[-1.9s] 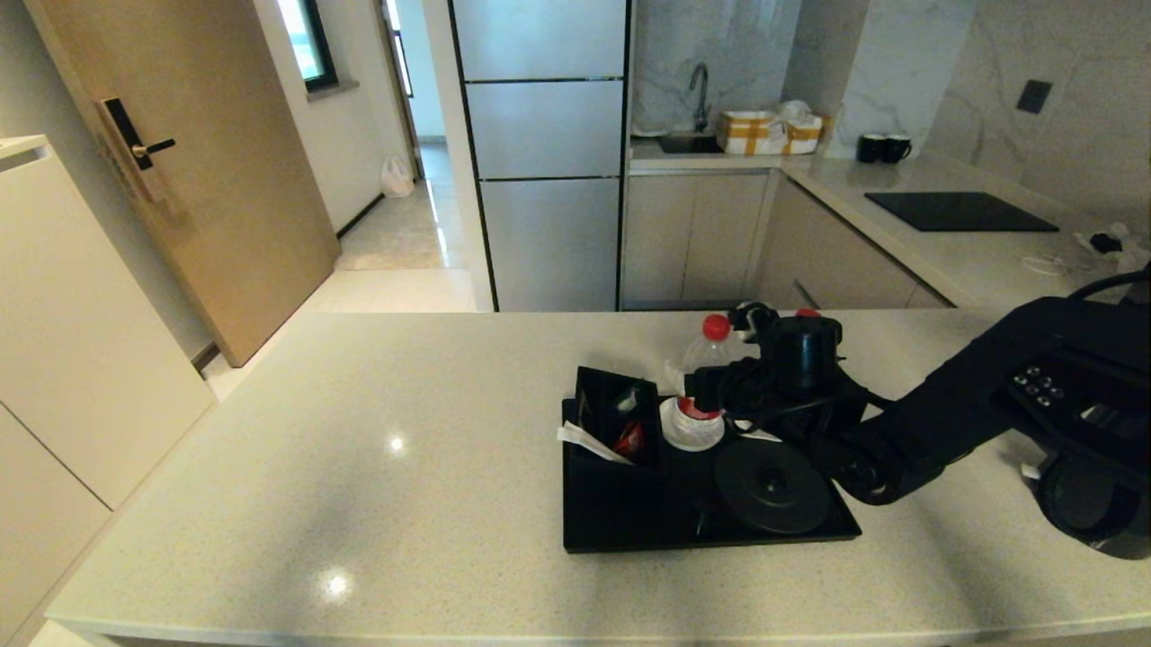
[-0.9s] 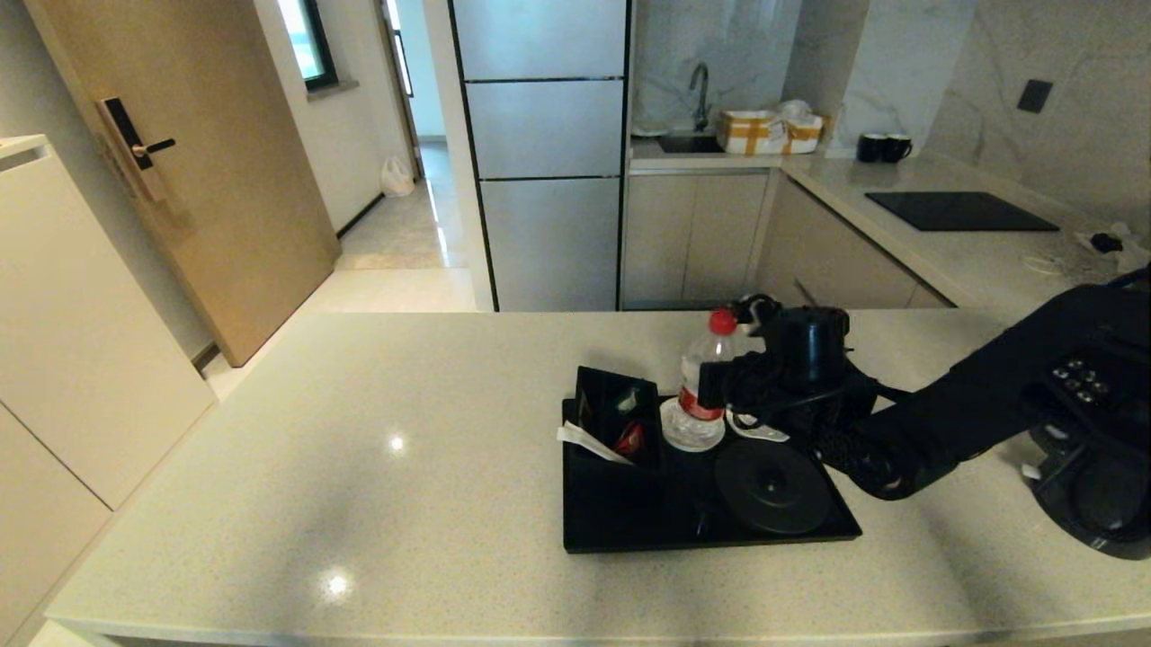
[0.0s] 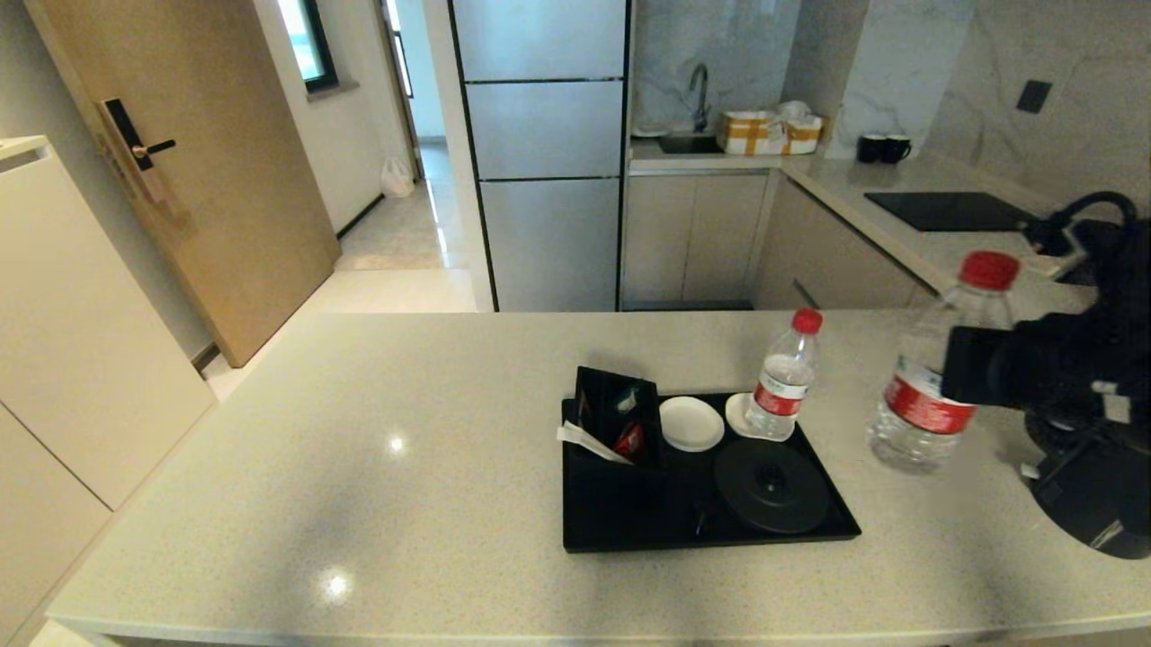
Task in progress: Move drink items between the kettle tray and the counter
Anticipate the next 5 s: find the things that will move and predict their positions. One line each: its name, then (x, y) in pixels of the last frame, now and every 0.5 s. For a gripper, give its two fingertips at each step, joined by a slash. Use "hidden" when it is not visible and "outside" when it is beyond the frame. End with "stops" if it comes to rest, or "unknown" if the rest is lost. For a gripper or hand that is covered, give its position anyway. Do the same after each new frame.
clear water bottle with red cap and label: (939, 365) (1047, 407) (978, 419) (955, 442) (960, 448) stops
robot's right gripper: (894, 342)/(946, 345) (1011, 378)/(1072, 390) (947, 394)/(997, 404) (927, 426)/(973, 435) (923, 437)/(984, 450) (917, 434)/(1002, 450) (928, 441)/(1026, 454) (993, 446)/(1096, 453) (1149, 522)/outside (1111, 488)/(1114, 488) (894, 378)/(897, 378)

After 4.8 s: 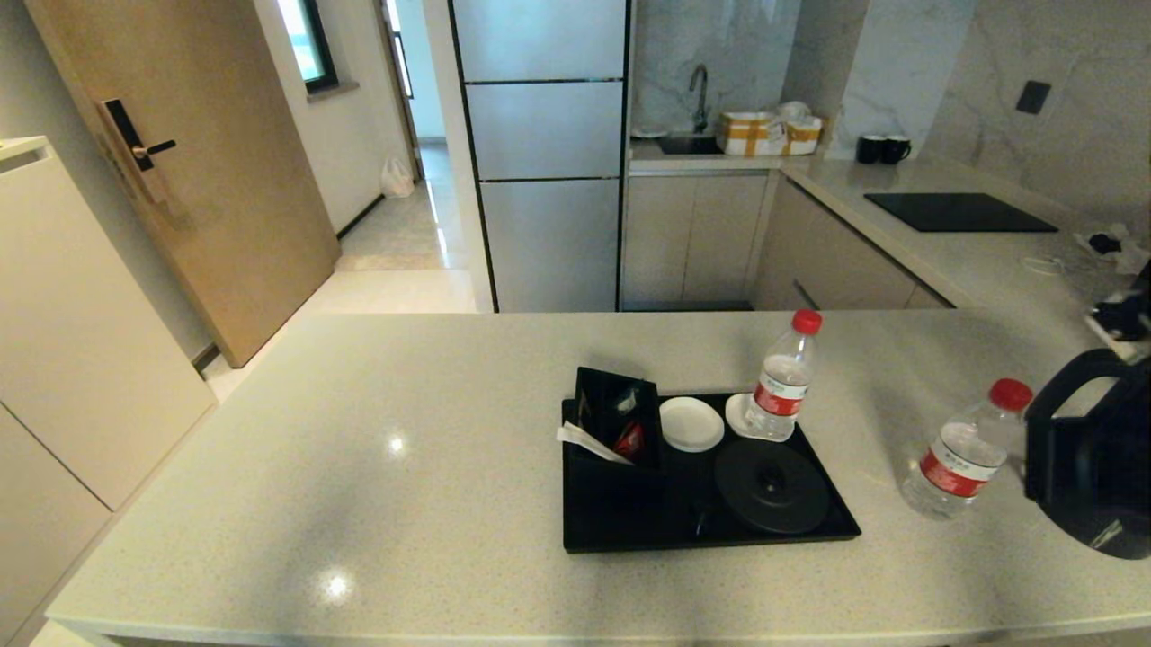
clear water bottle with red cap and label: (782, 377) (782, 377) (782, 377) (782, 377) (782, 377) (783, 377) (787, 379) (801, 369) (841, 382) (894, 428) (952, 516)
robot's right gripper: (970, 420)/(973, 420) (833, 365)/(857, 365) (785, 373)/(847, 374) (758, 371)/(830, 374) (750, 370)/(822, 373) (746, 368)/(817, 372) (761, 369)/(801, 371) (776, 364)/(813, 365) (790, 348)/(835, 349) (857, 410)/(911, 408) (921, 515)/(980, 515)

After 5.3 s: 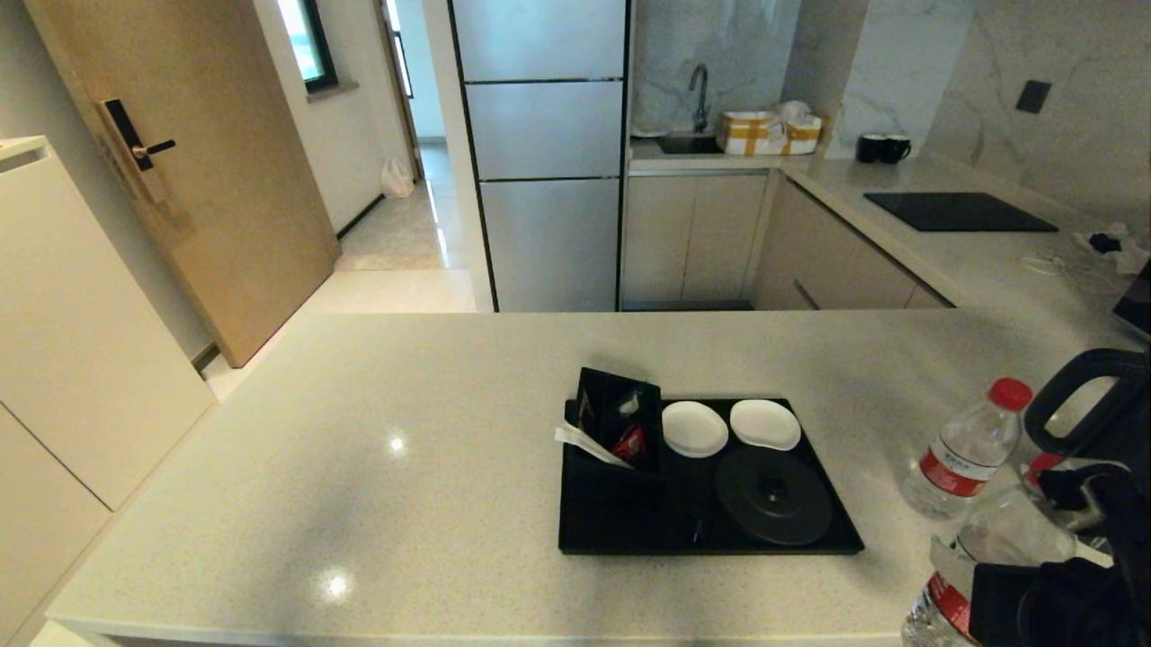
clear water bottle with red cap and label: (984, 563) (969, 560) (957, 540) (957, 528) (959, 535) stops
robot's right gripper: (931, 544)/(989, 548) (935, 529)/(993, 540) (916, 505)/(969, 518) (923, 501)/(976, 513) (920, 506)/(974, 517) (903, 503)/(988, 521) (891, 506)/(993, 520) (899, 523)/(1013, 533) (932, 562)/(1055, 567) (1017, 568)/(1125, 572) outside

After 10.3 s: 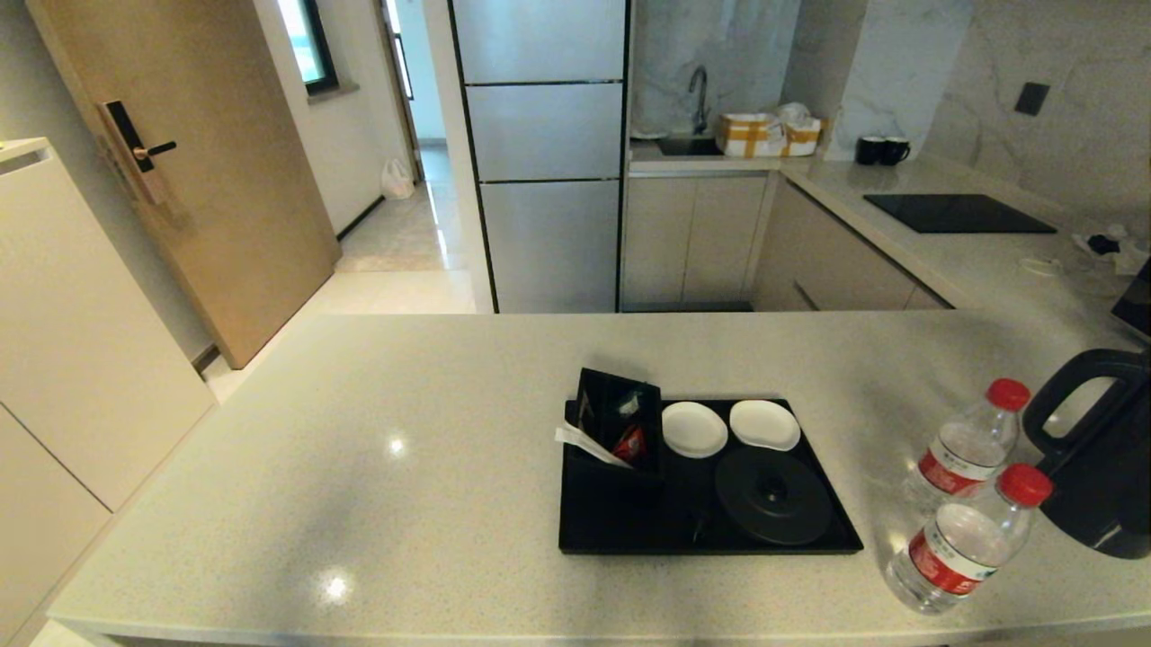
clear water bottle with red cap and label: (964, 541) (964, 541) (964, 541) (964, 541) (964, 541) (964, 541) (946, 505) (918, 450) (876, 401) (763, 357) (708, 357)
robot's right gripper: outside outside (1057, 619)/(1146, 616) (973, 559)/(1071, 557) (921, 510)/(1017, 511) (903, 502)/(997, 502) (918, 500)/(967, 501) (916, 453)/(965, 454) (835, 364)/(883, 363) (729, 325)/(769, 324) (684, 331)/(718, 329)

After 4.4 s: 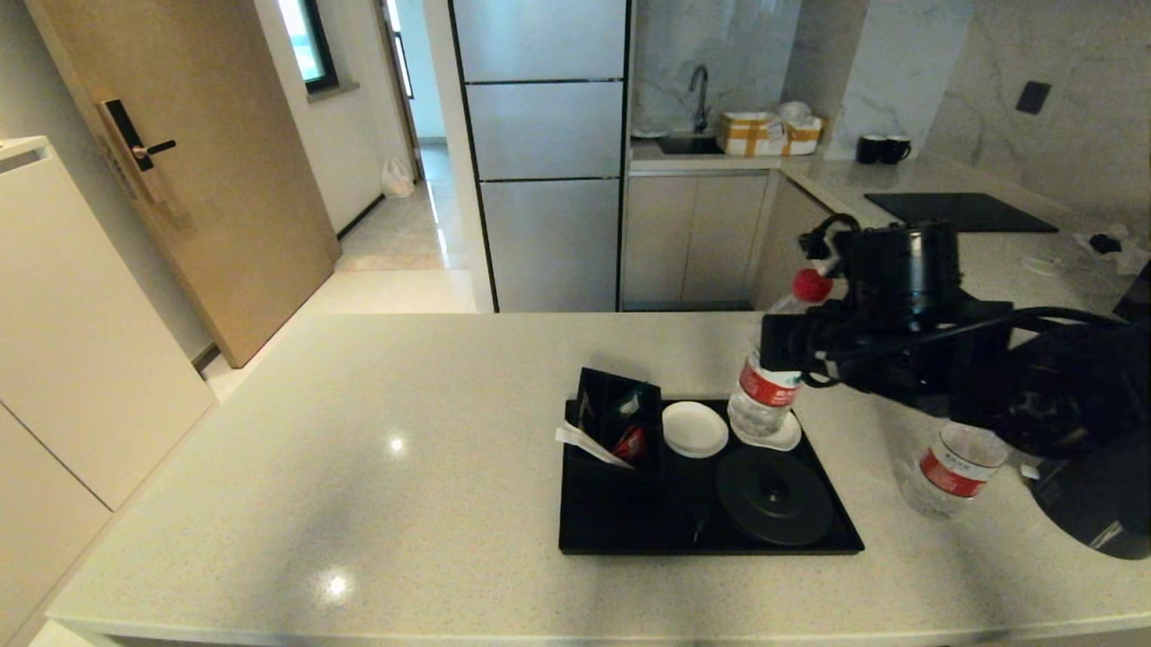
clear water bottle with red cap and label: (775, 358) (713, 356) (704, 365) stops
robot's right gripper: (746, 329)/(787, 327) (687, 329)/(722, 327) (680, 347)/(713, 345) (674, 347)/(721, 345) (672, 338)/(734, 338) (722, 348)/(801, 349) (942, 410)/(970, 414) (1051, 472)/(1054, 473) (978, 459)/(995, 461) (930, 438)/(997, 447) (932, 446)/(1022, 459)

